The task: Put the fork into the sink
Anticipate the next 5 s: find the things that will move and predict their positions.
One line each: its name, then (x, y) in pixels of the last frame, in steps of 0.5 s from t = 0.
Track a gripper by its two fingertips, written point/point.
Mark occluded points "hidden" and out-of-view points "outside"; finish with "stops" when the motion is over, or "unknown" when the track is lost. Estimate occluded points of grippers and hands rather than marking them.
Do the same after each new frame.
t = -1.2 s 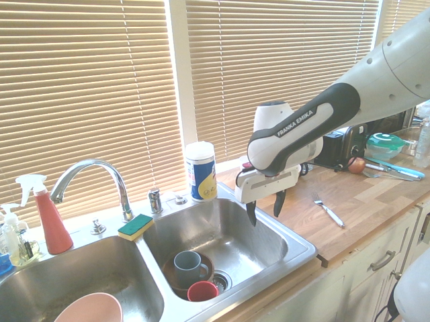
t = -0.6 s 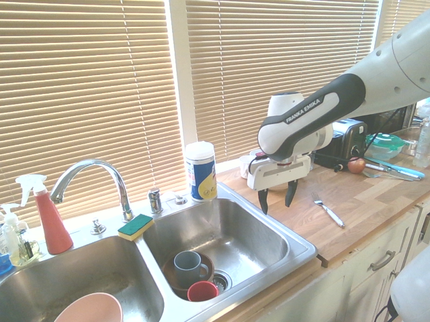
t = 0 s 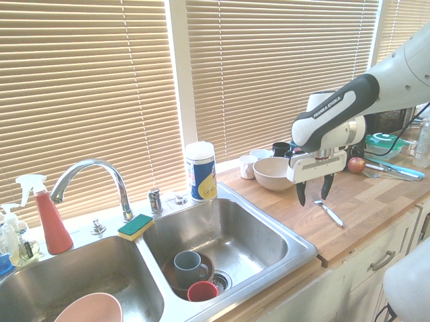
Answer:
white-handled fork: (328, 210) (328, 210) (328, 210) (328, 210) (326, 210) (302, 204) (259, 212) (227, 245) (233, 264) (236, 277) (236, 278)
black two-finger gripper: (303, 206)/(323, 199) (323, 215)/(343, 210) (324, 218)/(342, 213) (329, 218)/(338, 215) (328, 215)/(332, 213) (303, 208)/(308, 206) (260, 217)/(265, 214) (228, 250)/(233, 247) (233, 269)/(238, 266) (238, 279)/(243, 276) (239, 280)/(244, 276)

